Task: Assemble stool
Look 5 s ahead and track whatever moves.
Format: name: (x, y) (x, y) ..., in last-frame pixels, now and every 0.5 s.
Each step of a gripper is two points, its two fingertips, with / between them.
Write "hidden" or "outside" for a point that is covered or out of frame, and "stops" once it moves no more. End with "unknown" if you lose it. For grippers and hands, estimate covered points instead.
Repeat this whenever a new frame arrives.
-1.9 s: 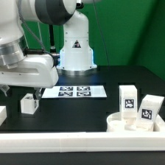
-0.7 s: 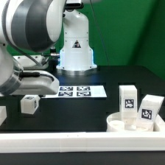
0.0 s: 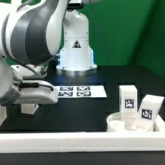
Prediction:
white stool leg: (30, 103) (30, 103) (31, 104) (32, 104) (42, 81) (43, 77) (49, 79) (60, 81) (80, 81) (91, 81) (103, 87)
gripper: (16, 103)/(38, 103) (18, 106)/(40, 106) (21, 106)/(37, 106) (24, 105)/(35, 105) (34, 79)/(47, 80) (35, 76)/(47, 78) (42, 77)/(55, 79) (54, 75)/(68, 76) (70, 75)/(86, 76) (84, 75)/(100, 75) (97, 79)/(114, 80)

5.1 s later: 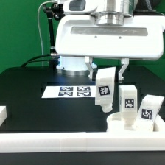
white stool leg: (105, 88) (109, 91) (118, 96) (120, 97) (119, 101) (121, 103) (121, 107) (121, 108) stops
gripper: (97, 81)/(114, 82) (99, 83)/(116, 84) (110, 88)/(127, 90) (113, 90)/(130, 91) (112, 92)/(128, 94) (115, 94)/(130, 96) (115, 98)/(130, 100) (114, 100)/(130, 102) (108, 99)/(134, 102) (105, 80)/(136, 84) (104, 81)/(135, 85)

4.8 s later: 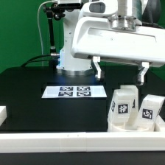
white stool leg: (121, 109) (121, 109) (121, 109) (121, 109) (121, 109) (121, 109) (121, 109) (121, 109) (121, 109) (119, 109) (117, 110)
white stool leg: (129, 104) (129, 104) (129, 104) (129, 104) (129, 104) (129, 104) (129, 104) (129, 104) (129, 104) (125, 104) (120, 104)
white stool leg: (150, 113) (150, 113) (150, 113) (150, 113) (150, 113) (150, 113) (150, 113) (150, 113) (149, 113) (147, 113) (144, 113)
round white stool seat: (131, 126) (131, 126) (131, 126) (131, 126) (131, 126) (131, 126) (131, 126) (131, 126) (131, 126) (128, 126) (125, 126)
gripper: (104, 81)/(135, 84) (103, 80)/(134, 82) (98, 73)/(129, 74) (98, 77)/(125, 74) (97, 79)/(115, 73) (117, 88)/(119, 77) (116, 89)/(110, 77) (126, 101)/(116, 87) (119, 103)/(110, 89) (117, 101)/(113, 94) (110, 101)/(107, 94)

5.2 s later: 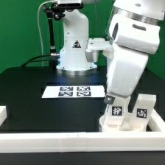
white stool leg: (117, 110) (114, 110) (110, 110) (106, 110) (106, 108) (105, 107) (104, 106) (105, 106) (109, 106) (111, 105) (111, 105)
white stool leg: (119, 104) (113, 104) (111, 104) (112, 104) (116, 104) (120, 104) (124, 104) (131, 105) (138, 105) (140, 105) (140, 105)
white stool leg: (143, 112) (140, 112) (135, 112) (133, 113) (133, 114) (133, 115) (133, 115) (133, 117) (135, 117) (136, 117) (136, 117)
round white stool seat: (123, 126) (120, 126) (115, 126) (114, 126) (115, 126) (117, 126) (118, 126) (121, 126) (126, 126) (127, 126) (128, 126)
gripper: (108, 101)/(108, 94) (102, 99)/(109, 95) (101, 97)/(113, 95) (97, 95)/(112, 96) (98, 94)/(114, 96) (100, 93)/(115, 98) (106, 92)/(118, 98) (109, 93)/(117, 100) (116, 93)/(118, 100) (122, 94)/(121, 100) (123, 82)/(126, 92)

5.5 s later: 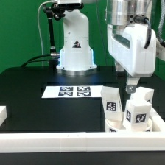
white stool leg: (141, 105) (141, 105) (141, 105) (141, 105) (141, 105) (141, 105) (141, 105) (141, 105) (141, 105) (140, 105) (137, 105)
gripper: (121, 80)/(129, 91) (115, 80)/(141, 88) (112, 81)/(143, 87) (110, 80)/(142, 80) (106, 79)/(133, 77) (108, 79)/(122, 74) (107, 83)/(110, 76) (114, 89)/(116, 81) (113, 98)/(116, 89) (112, 96)/(114, 92) (108, 96)/(114, 92)

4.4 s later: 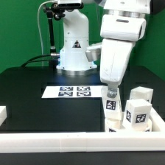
white stool leg: (111, 104) (111, 105) (105, 105) (105, 105) (106, 106) (105, 107) (106, 107) (108, 108) (110, 109) stops
white stool leg: (140, 105) (139, 105) (130, 105) (128, 104) (128, 104) (128, 104) (130, 104) (131, 104) stops
white stool leg: (137, 117) (136, 116) (131, 116) (131, 116) (131, 116) (130, 115) (131, 115) (133, 116) (134, 116) stops
round white stool seat: (128, 126) (127, 126) (121, 126) (120, 126) (119, 126) (119, 126) (121, 126) (122, 126) stops
gripper: (112, 96)/(114, 91) (110, 96)/(114, 92) (100, 96)/(112, 93) (99, 95)/(113, 95) (99, 95)/(114, 96) (98, 95)/(113, 98) (103, 94)/(115, 98) (105, 95)/(112, 100) (110, 96)/(111, 101) (114, 90)/(113, 100) (114, 84)/(117, 93)

